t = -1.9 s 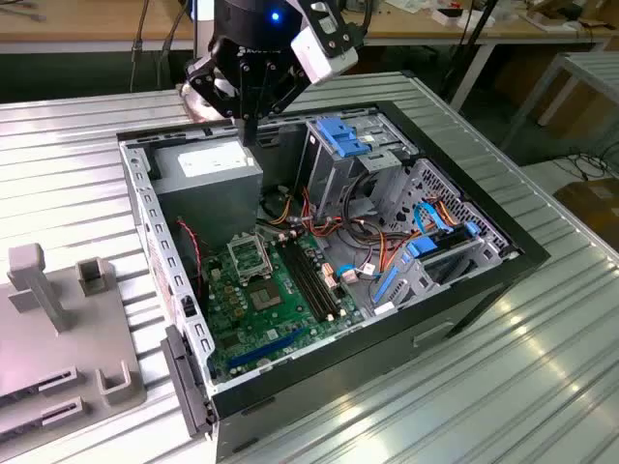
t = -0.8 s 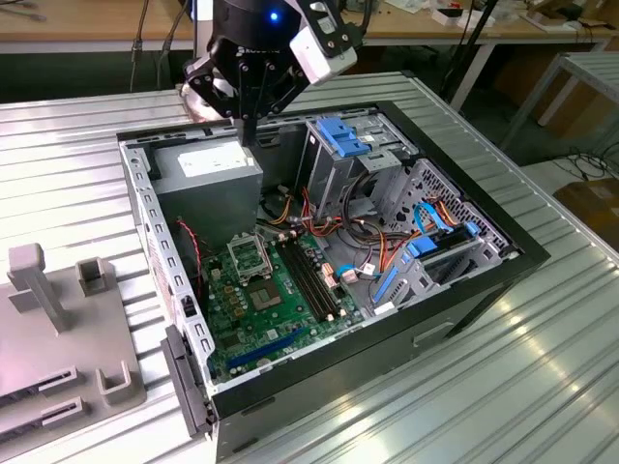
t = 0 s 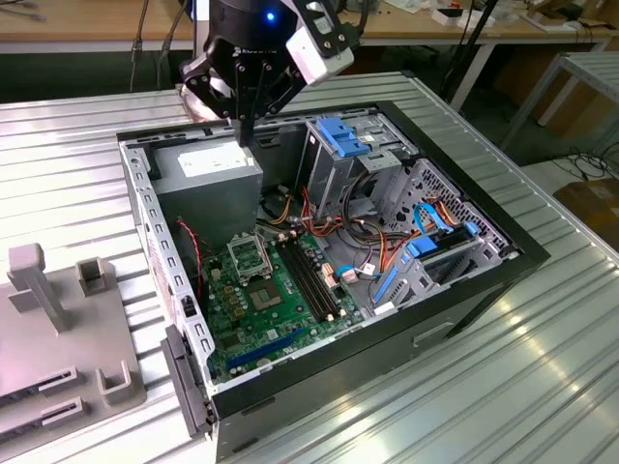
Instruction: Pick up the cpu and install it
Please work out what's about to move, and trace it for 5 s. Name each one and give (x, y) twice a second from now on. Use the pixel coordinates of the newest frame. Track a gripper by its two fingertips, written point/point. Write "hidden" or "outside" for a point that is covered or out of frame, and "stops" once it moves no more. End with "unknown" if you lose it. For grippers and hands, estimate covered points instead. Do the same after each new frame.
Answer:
gripper: (243, 142)/(242, 142) (240, 142)/(239, 142) (235, 143)/(234, 143) (232, 143)/(231, 143) (229, 144)/(229, 144) (226, 144)/(226, 144) (224, 145)/(224, 145) (222, 145)/(222, 145) (220, 146)/(220, 146) stops

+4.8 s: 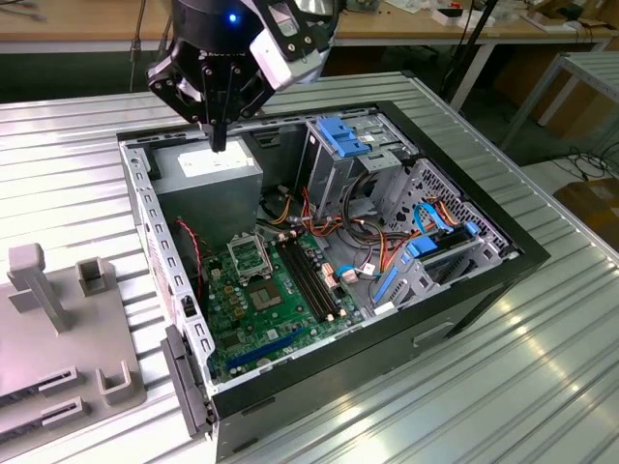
gripper: (217, 147)/(216, 147) (214, 147)/(213, 147) (211, 148)/(211, 148) (209, 148)/(209, 148) (207, 148)/(207, 148) (206, 149)/(205, 149) (204, 149)/(203, 149) (202, 150)/(202, 150) (200, 150)/(199, 150) (197, 151)/(197, 151) (195, 151)/(194, 151)

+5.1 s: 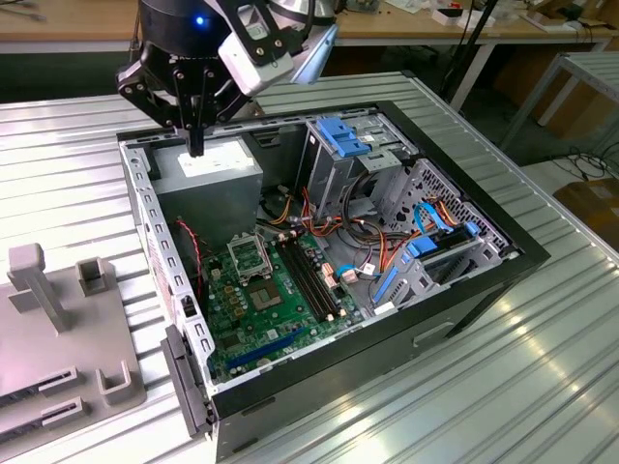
gripper: (194, 151)/(194, 151) (191, 152)/(191, 152) (188, 152)/(188, 153) (186, 153)/(185, 153) (184, 153)/(183, 153) (181, 154)/(181, 154) (179, 154)/(178, 155) (177, 155)/(177, 155) (177, 155)/(176, 155) (174, 155)/(174, 155) (170, 156)/(170, 156)

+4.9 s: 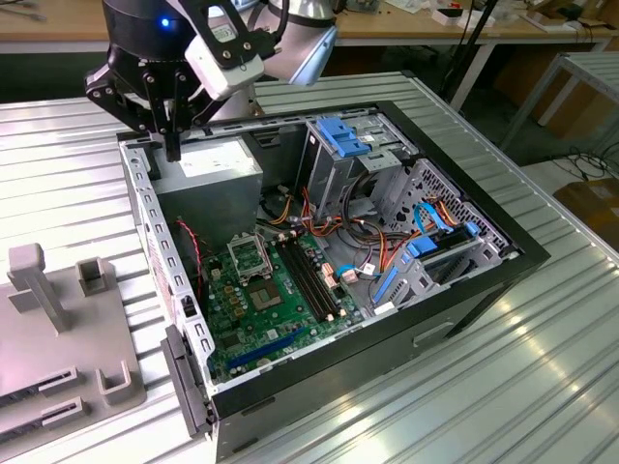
gripper: (171, 156)/(171, 156) (165, 157)/(164, 157) (160, 157)/(159, 158) (155, 158)/(155, 158) (149, 159)/(148, 159) (144, 160)/(143, 160) (138, 161)/(138, 161) (133, 162)/(132, 162) (127, 163)/(126, 163) (121, 164)/(120, 164) (115, 165)/(114, 165)

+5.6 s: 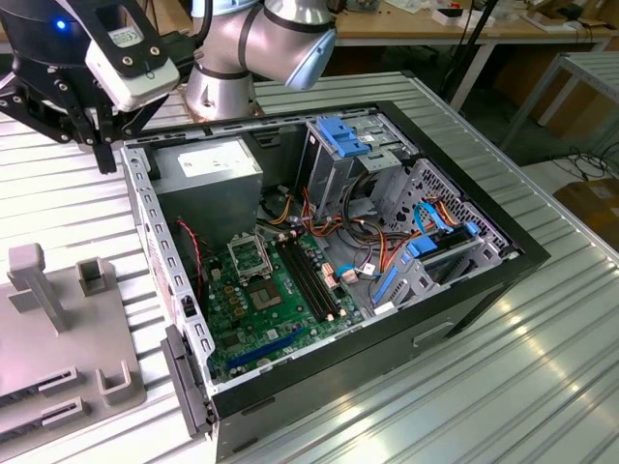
gripper: (107, 166)/(107, 166) (107, 166)/(106, 166) (105, 167)/(104, 167) (96, 169)/(95, 169) (93, 173)/(92, 173) (91, 178)/(91, 178) (85, 181)/(84, 182) (77, 183)/(77, 183) (70, 186)/(69, 186) (65, 187)/(64, 187) (60, 189)/(59, 189)

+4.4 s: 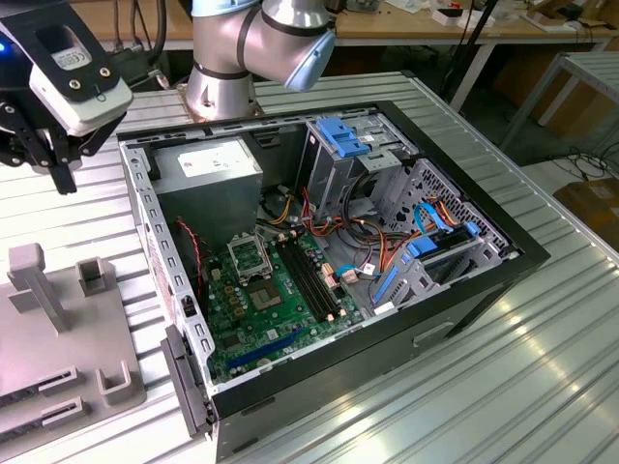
gripper: (66, 187)/(65, 187) (61, 188)/(60, 188) (54, 190)/(53, 191) (47, 193)/(46, 193) (42, 195)/(41, 195) (36, 197)/(35, 197) (30, 198)/(29, 199) (23, 201)/(22, 201) (18, 203)/(17, 203) (11, 205)/(11, 205) (5, 207)/(4, 207)

